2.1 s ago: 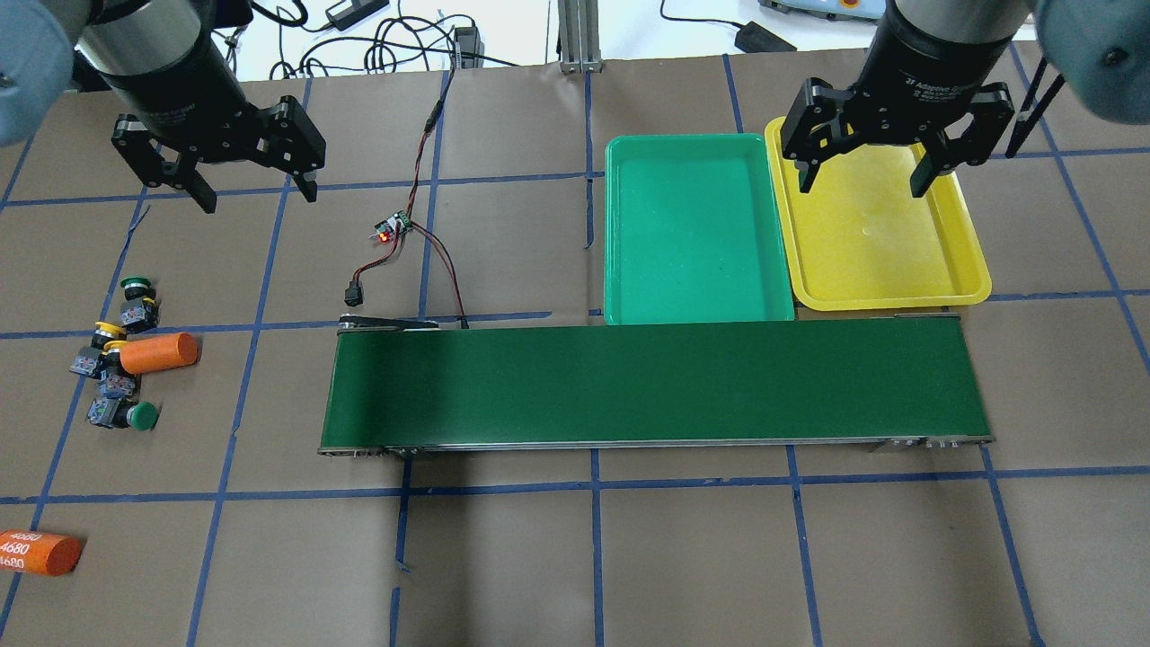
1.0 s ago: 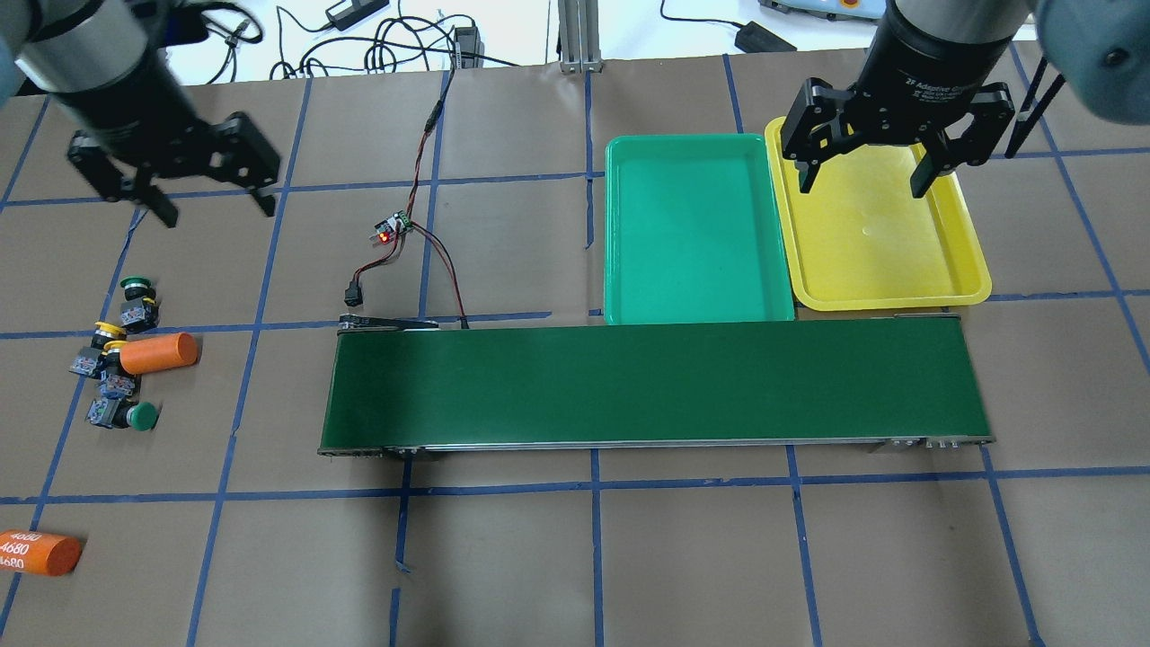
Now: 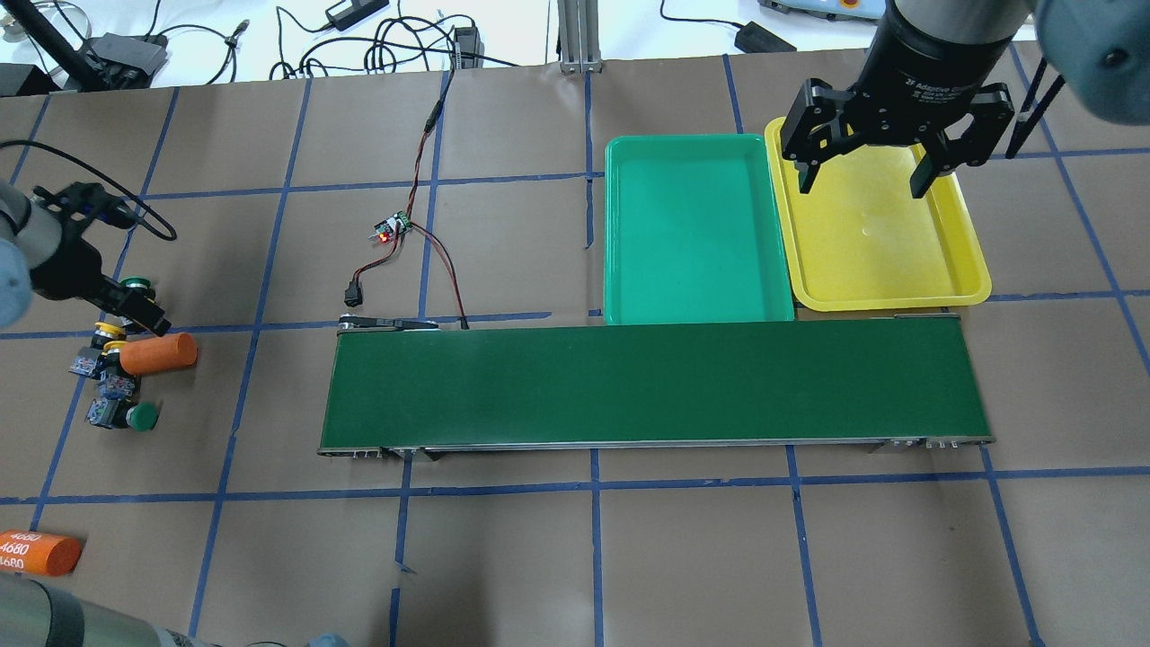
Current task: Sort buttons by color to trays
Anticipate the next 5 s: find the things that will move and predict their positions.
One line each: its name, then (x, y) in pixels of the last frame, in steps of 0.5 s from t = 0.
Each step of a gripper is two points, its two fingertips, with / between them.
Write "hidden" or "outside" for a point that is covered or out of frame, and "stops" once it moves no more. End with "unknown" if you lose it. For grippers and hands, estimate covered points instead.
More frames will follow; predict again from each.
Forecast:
plain orange cylinder: (160, 352) (160, 352) (163, 351) (196, 338) (230, 325) (315, 339) (372, 371) (410, 391) (429, 396) (437, 391) (448, 388)
robot's left gripper: (115, 309)/(165, 330) (148, 327)/(187, 360) (146, 343)/(181, 376) (156, 358)/(176, 375) (207, 330)/(227, 348) (319, 332)/(337, 356) (370, 370)/(393, 394) (322, 337)/(370, 376) (109, 372)/(166, 388) (0, 456)/(61, 453) (5, 498)/(67, 496)

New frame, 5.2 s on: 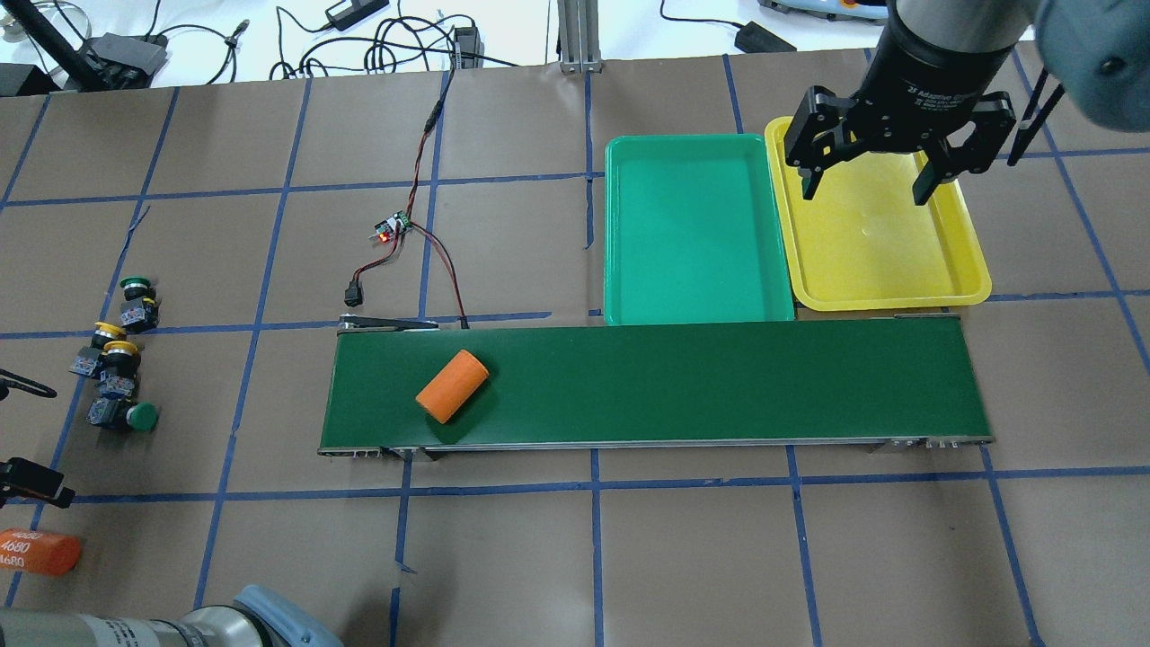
plain orange cylinder: (453, 386) (465, 385) (477, 385) (490, 385) (504, 385) (518, 385) (531, 385) (545, 384) (560, 383) (573, 383) (588, 381)
orange cylinder marked 4680: (38, 554) (38, 554) (38, 557) (36, 565) (47, 532) (78, 446) (189, 370) (344, 322) (415, 350) (430, 376) (447, 386)
robot's left gripper: (9, 504)/(69, 503) (3, 525)/(62, 525) (17, 535)/(72, 535) (23, 555)/(75, 557) (21, 549)/(67, 560) (62, 444)/(114, 452) (148, 339)/(208, 335) (326, 318)/(391, 306) (395, 337)/(459, 340) (410, 374)/(471, 378) (392, 361)/(459, 363)

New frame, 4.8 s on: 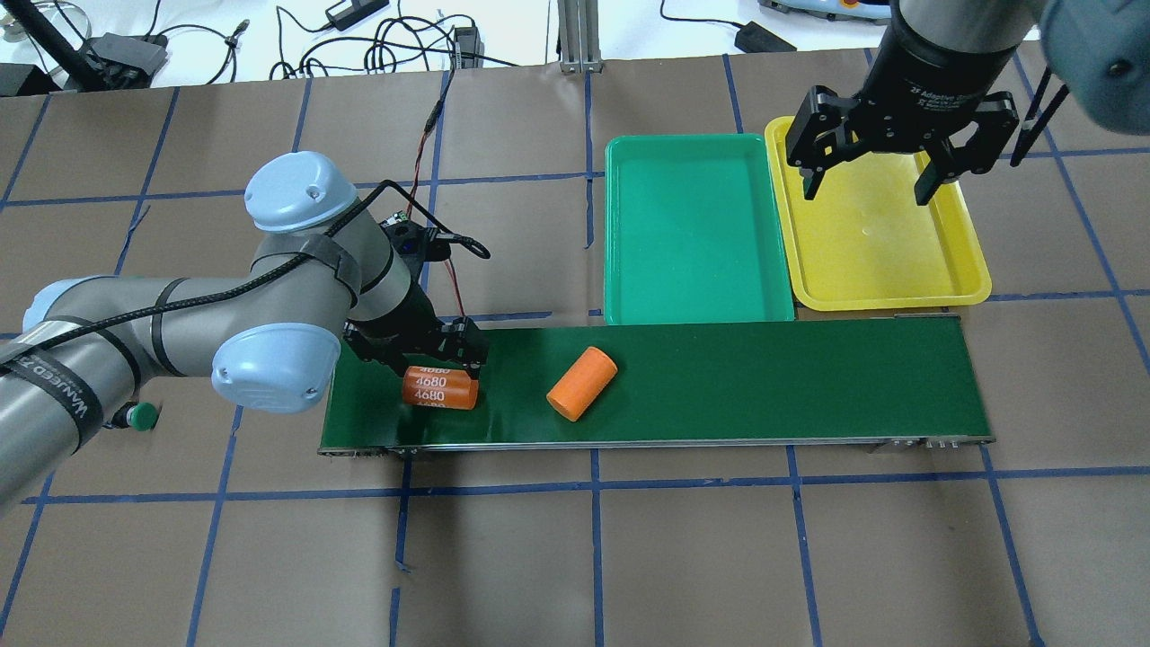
plain orange cylinder: (582, 383) (594, 380) (604, 377) (616, 376) (629, 374) (641, 374) (654, 374) (671, 374) (686, 373) (701, 373) (716, 372)
orange cylinder marked 4680: (440, 386) (456, 382) (471, 375) (485, 372) (500, 374) (511, 374) (523, 374) (541, 374) (556, 375) (570, 376) (584, 377)
green push button: (122, 413) (122, 413) (122, 413) (122, 413) (122, 413) (122, 413) (122, 413) (125, 415) (171, 405) (246, 388) (321, 372)
robot's left gripper: (410, 371)/(474, 373) (316, 348)/(381, 348) (132, 374)/(191, 370) (71, 411)/(126, 408) (76, 417)/(129, 414) (93, 422)/(142, 421) (91, 413)/(139, 416) (97, 409)/(144, 412) (114, 415)/(153, 418) (127, 393)/(172, 390) (258, 368)/(316, 347)

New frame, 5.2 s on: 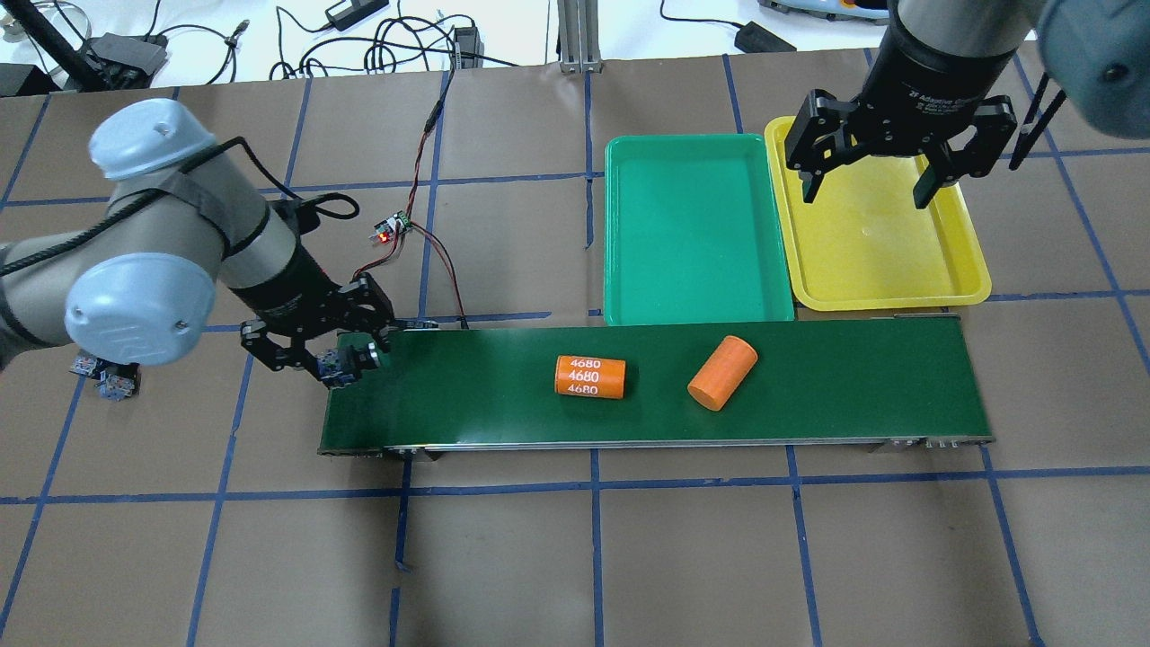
plain orange cylinder: (722, 372) (739, 372) (755, 371) (770, 370) (783, 370) (802, 370) (817, 369) (832, 368) (848, 368) (864, 368) (872, 368)
orange cylinder marked 4680: (589, 377) (607, 377) (623, 377) (637, 377) (650, 376) (669, 376) (684, 376) (699, 375) (715, 374) (729, 374) (737, 374)
green push button: (352, 365) (441, 380) (463, 384) (477, 386) (490, 386) (509, 386) (523, 386) (538, 385) (554, 385) (567, 385) (577, 385)
yellow push button: (119, 370) (119, 370) (119, 370) (119, 370) (119, 370) (119, 370) (119, 370) (127, 364) (207, 336) (353, 355) (400, 370)
robot's left gripper: (328, 375)/(386, 350) (418, 390)/(474, 368) (430, 383)/(494, 379) (335, 344)/(402, 336) (145, 357)/(206, 341) (76, 386)/(133, 373) (89, 392)/(140, 382) (112, 386)/(133, 382) (203, 358)/(225, 353) (352, 376)/(377, 373) (403, 384)/(429, 382)

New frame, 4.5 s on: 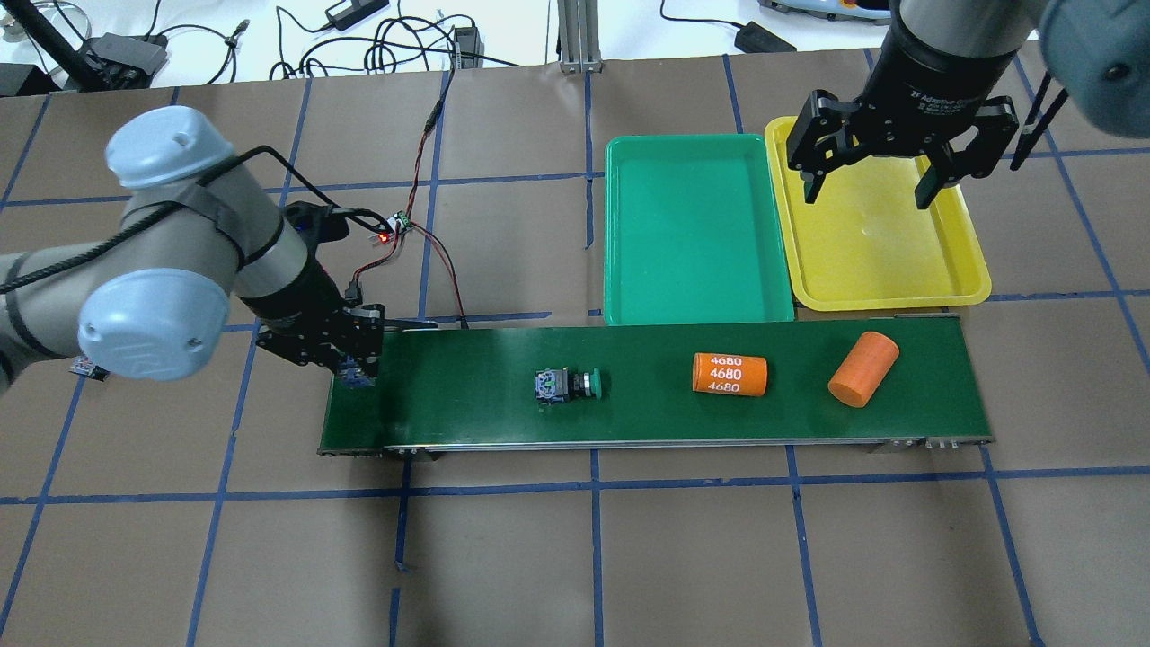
plain orange cylinder: (864, 368) (873, 368) (890, 367) (908, 365) (924, 365) (938, 363) (950, 363) hidden hidden hidden (1119, 367)
orange cylinder marked 4680: (730, 374) (738, 374) (756, 373) (776, 372) (792, 372) (806, 372) (820, 372) (837, 372) (852, 372) (866, 372) (879, 370)
green push button: (568, 385) (578, 385) (596, 384) (615, 383) (630, 383) (643, 383) (657, 383) (672, 383) (688, 382) (703, 381) (717, 381)
yellow push button: (359, 356) (402, 371) (423, 371) (442, 370) (458, 370) (470, 370) (483, 369) (499, 368) (515, 368) (528, 368) (543, 368)
yellow push button: (97, 350) hidden hidden (97, 350) (97, 350) (98, 350) (100, 348) (173, 329) (287, 316) (395, 331) (406, 346)
robot's left gripper: (356, 377)/(382, 374) (403, 383)/(429, 381) (292, 347)/(360, 341) (133, 358)/(195, 354) (41, 350)/(99, 355) (62, 373)/(114, 377) (82, 376)/(108, 378) (125, 352)/(150, 353) (289, 345)/(318, 343) (381, 363)/(410, 362) (388, 381)/(418, 380)
robot's right gripper: (813, 195)/(914, 201) (812, 191)/(915, 196) (813, 185)/(918, 190) (809, 186)/(914, 190) (779, 223)/(877, 230) (774, 262)/(868, 268) (786, 329)/(878, 331) (783, 378)/(867, 365) (783, 387)/(854, 351) (783, 396)/(833, 339) (778, 403)/(810, 336)

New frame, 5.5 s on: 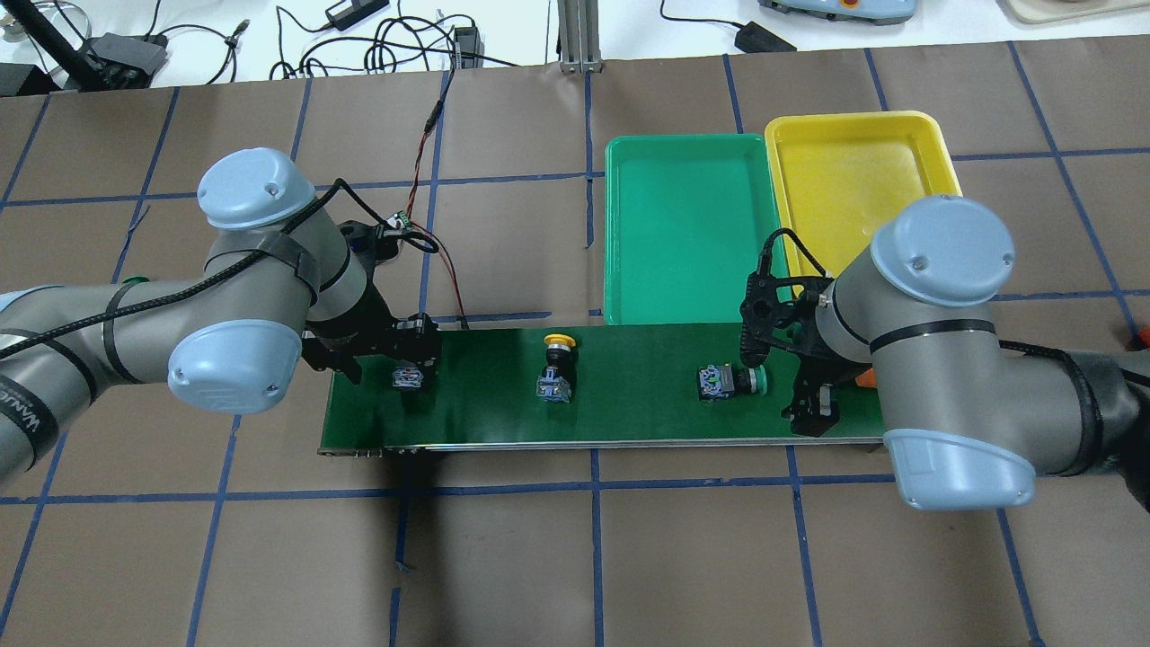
orange cylinder marked 4680: (893, 370) (906, 370) hidden hidden hidden hidden hidden (1055, 400) stops
green push button: (731, 381) (747, 381) (761, 381) (776, 381) (787, 378) (792, 359) (785, 310) (766, 263) (753, 263) (746, 264) (740, 264)
yellow push button: (557, 367) (570, 367) (585, 367) (600, 367) (614, 367) (630, 366) (646, 365) (660, 365) (673, 365) (689, 364) (704, 363)
yellow push button: (411, 356) (427, 358) (441, 358) (456, 358) (469, 358) (486, 357) (500, 356) (515, 356) (526, 356) (543, 355) (559, 354)
green push button: (138, 304) hidden (142, 304) (143, 304) (146, 303) (172, 302) (275, 311) (388, 344) (413, 365) (429, 368) (442, 368)
robot's left gripper: (368, 379)/(425, 373) (258, 330)/(325, 328) (125, 317)/(183, 318) (113, 320)/(168, 320) (125, 317)/(166, 317) (154, 320)/(184, 321) (249, 319)/(282, 320) (379, 364)/(411, 368) (391, 381)/(433, 386) (301, 286)/(374, 290) (168, 208)/(257, 209)
robot's right gripper: (789, 409)/(796, 337) (805, 406)/(808, 336) (808, 407)/(806, 339) (805, 404)/(802, 337) (803, 402)/(801, 339) (800, 381)/(800, 354) (798, 321)/(798, 298) (773, 275)/(773, 255) (761, 273)/(761, 247) (768, 277)/(770, 221) (782, 287)/(797, 228)

